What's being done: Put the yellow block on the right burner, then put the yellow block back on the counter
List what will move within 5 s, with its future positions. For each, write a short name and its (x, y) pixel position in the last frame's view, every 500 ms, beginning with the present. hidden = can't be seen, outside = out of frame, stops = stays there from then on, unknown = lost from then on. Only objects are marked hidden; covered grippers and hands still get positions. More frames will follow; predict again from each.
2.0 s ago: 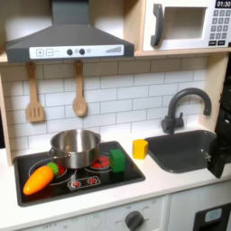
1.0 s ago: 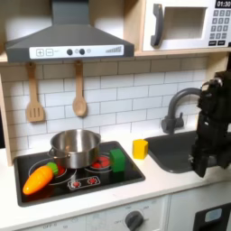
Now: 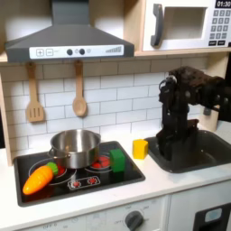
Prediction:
gripper: (177, 150) (166, 150) (156, 149) (150, 146) (146, 147) (145, 147) (143, 148) (141, 147) (142, 147) (139, 148) (138, 149)

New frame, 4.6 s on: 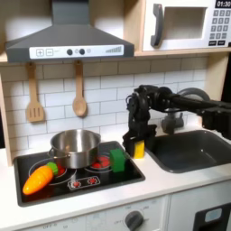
gripper: (138, 148) (138, 149) (138, 149) (139, 145) (140, 141) (141, 141) (139, 141) (138, 140) (137, 141) (136, 142) (135, 143)

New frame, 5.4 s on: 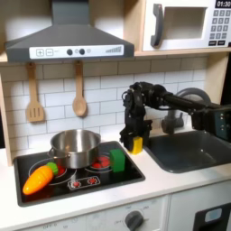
yellow block: (135, 145) (137, 145) (137, 141) (139, 144) (141, 147) (138, 153) (138, 159) (135, 163) (132, 166) (129, 170) (128, 169)
gripper: (135, 143) (136, 144) (137, 138) (140, 139) (141, 145) (138, 151) (138, 157) (135, 166) (129, 170) (130, 168) (130, 166)

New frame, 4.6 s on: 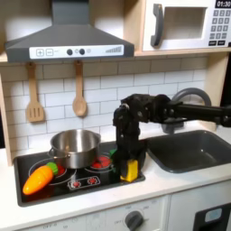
yellow block: (129, 170) (128, 168) (126, 167) (125, 165) stops
green block: (117, 160) (116, 159) (115, 158) (113, 157) stops
gripper: (130, 168) (129, 165) (127, 164) (126, 163) (129, 162) (132, 157) (134, 150) (138, 141) (135, 145) (131, 148) (122, 148)

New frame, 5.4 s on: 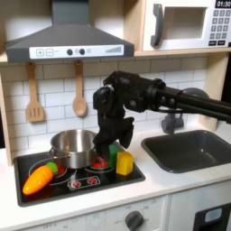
gripper: (114, 149) (101, 148) (92, 148) (81, 147) (75, 146) (75, 143) (73, 146) (72, 146) (76, 143) (80, 144) (81, 149)

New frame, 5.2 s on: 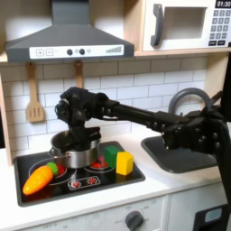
steel pot: (75, 149) (77, 150) (80, 151) stops
gripper: (82, 152) (85, 153) (88, 152) (87, 150) (86, 145) (88, 140) (91, 133) (108, 134) (130, 140) (137, 145) (134, 148)

